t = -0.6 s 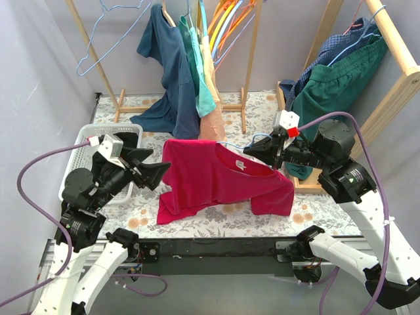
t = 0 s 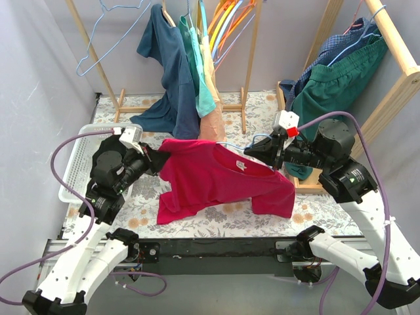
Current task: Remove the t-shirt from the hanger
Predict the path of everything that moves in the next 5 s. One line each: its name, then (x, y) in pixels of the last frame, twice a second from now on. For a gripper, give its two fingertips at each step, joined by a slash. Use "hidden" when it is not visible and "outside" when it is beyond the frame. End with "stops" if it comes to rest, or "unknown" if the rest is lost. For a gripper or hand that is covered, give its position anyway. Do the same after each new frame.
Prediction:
red t-shirt: (219, 180) (214, 179) (210, 177) (218, 185) (224, 198) stops
light blue wire hanger: (234, 157) (238, 161) (243, 165) (242, 165) (230, 172) (226, 185) (224, 188) (224, 186) (223, 186) (222, 187) (218, 190)
robot's left gripper: (168, 152)/(169, 153) (139, 135)/(141, 134) (140, 138)/(141, 138) (151, 152)/(161, 151) (148, 147)/(170, 152) (184, 168)/(192, 182) (191, 174)/(194, 187) (196, 181)/(197, 186) (192, 179)/(194, 185) (185, 170)/(191, 186) (189, 177)/(192, 193)
robot's right gripper: (244, 149)/(244, 149) (254, 163)/(254, 163) (264, 163)/(264, 163) (263, 157)/(263, 157) (243, 168)/(243, 168) (238, 176)/(238, 176) (236, 179)/(236, 179) (234, 178)/(234, 178) (234, 176)/(234, 176) (235, 180)/(235, 180) (234, 181)/(234, 181)

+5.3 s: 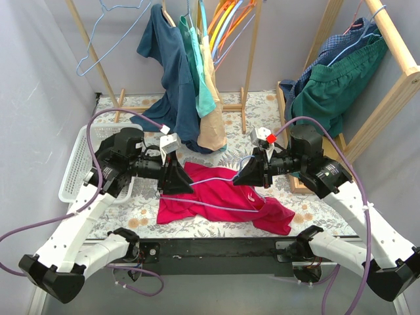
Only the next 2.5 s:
red t-shirt: (224, 199) (225, 197) (216, 192) stops
light blue wire hanger: (217, 190) (213, 174) (193, 158) (120, 114) (130, 74) (116, 38)
robot's left gripper: (193, 184)/(194, 190) (187, 182)/(187, 184) (158, 176)/(159, 178) (99, 159)/(101, 161) (121, 97)/(123, 97) (114, 60)/(116, 60)
robot's right gripper: (232, 181)/(232, 181) (232, 185)/(233, 167) (235, 165)/(247, 147) (239, 158)/(255, 144) (237, 162)/(251, 149) (232, 167)/(245, 154)

